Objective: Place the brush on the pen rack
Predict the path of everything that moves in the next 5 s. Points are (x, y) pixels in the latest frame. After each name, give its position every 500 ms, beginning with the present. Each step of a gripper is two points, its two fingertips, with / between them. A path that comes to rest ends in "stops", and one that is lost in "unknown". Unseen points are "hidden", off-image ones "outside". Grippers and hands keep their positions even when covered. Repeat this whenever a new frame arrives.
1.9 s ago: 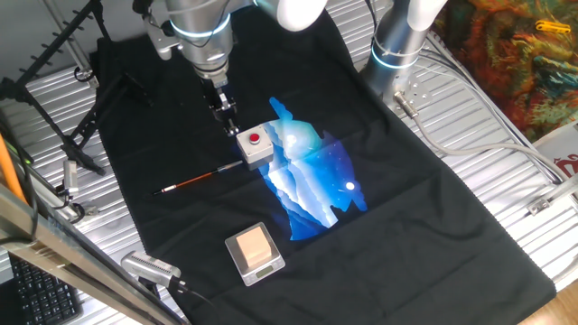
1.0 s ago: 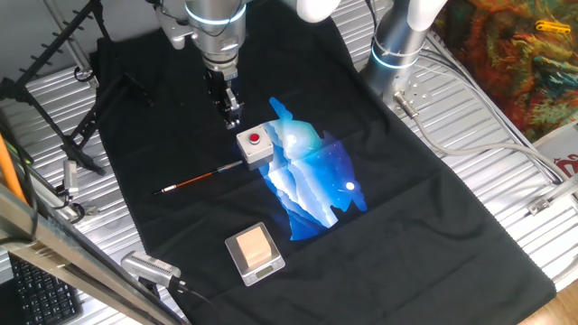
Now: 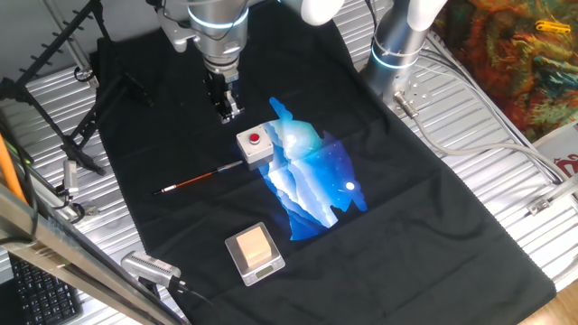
gripper: (223, 121)/(223, 121) (224, 121)/(224, 121) (223, 121)/(223, 121) (223, 121)/(223, 121) (223, 121)/(223, 121) (223, 121)/(223, 121) (214, 125)/(214, 125) (207, 131)/(207, 131) (204, 144)/(204, 144) (201, 155)/(201, 155) (199, 161)/(199, 161)

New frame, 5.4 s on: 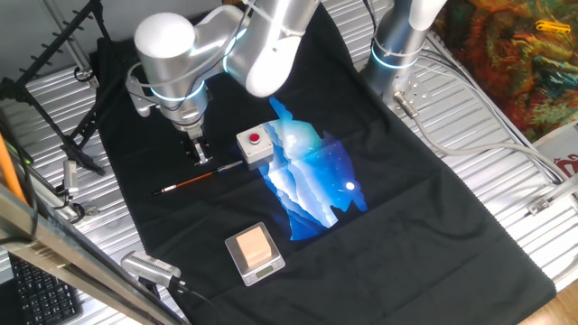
gripper: (199, 164)/(199, 164) (196, 166)/(196, 166) (195, 167)/(195, 167) (195, 166)/(195, 166) (194, 167)/(194, 167) (191, 174)/(191, 174) (187, 182)/(187, 182) stops

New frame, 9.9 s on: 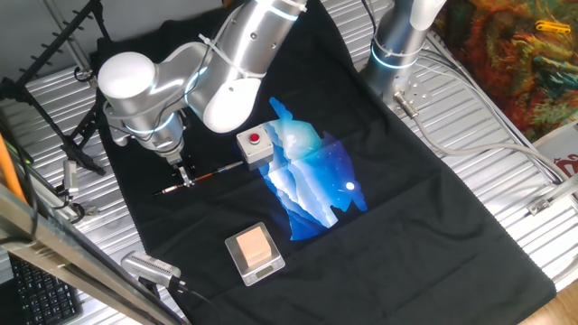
orange-handled calligraphy brush: (199, 179) (196, 179) (189, 178) (180, 171) (177, 164) (178, 164) stops
gripper: (191, 184)/(190, 182) (190, 184)/(190, 182) (182, 183)/(181, 182) (165, 178)/(165, 176) (168, 170)/(168, 168) stops

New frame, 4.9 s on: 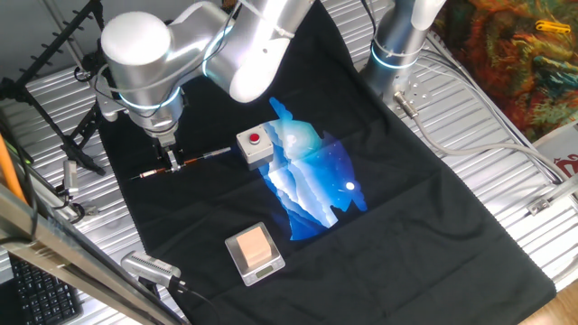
orange-handled calligraphy brush: (182, 163) (180, 157) (179, 151) (178, 144) (187, 126) (186, 125) (190, 124) (192, 116) (192, 98) (189, 78) (184, 60)
gripper: (172, 168)/(172, 167) (172, 169)/(171, 167) (172, 166)/(171, 164) (168, 151)/(167, 149) (178, 132)/(177, 130) (177, 131)/(176, 129) (180, 127)/(179, 125) (181, 118)/(180, 115) (183, 96)/(183, 94) (180, 81)/(180, 79) (175, 62)/(174, 60)

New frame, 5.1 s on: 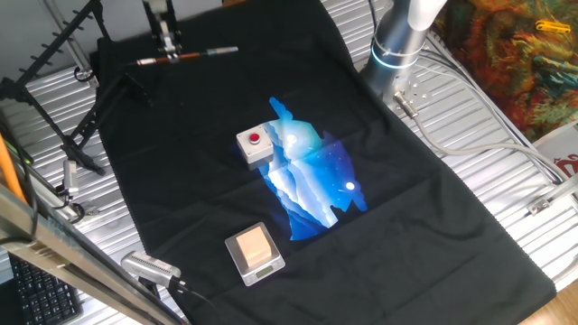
orange-handled calligraphy brush: (183, 56) (177, 50) (167, 43) (157, 39) (152, 35) (146, 31) (142, 29) (140, 28) stops
gripper: (172, 60)/(172, 58) (162, 53)/(162, 52) (155, 46)/(155, 44) (147, 44)/(146, 42) (142, 40)/(142, 38) (137, 35)/(136, 33) (132, 35)/(132, 33) (130, 32)/(130, 30) stops

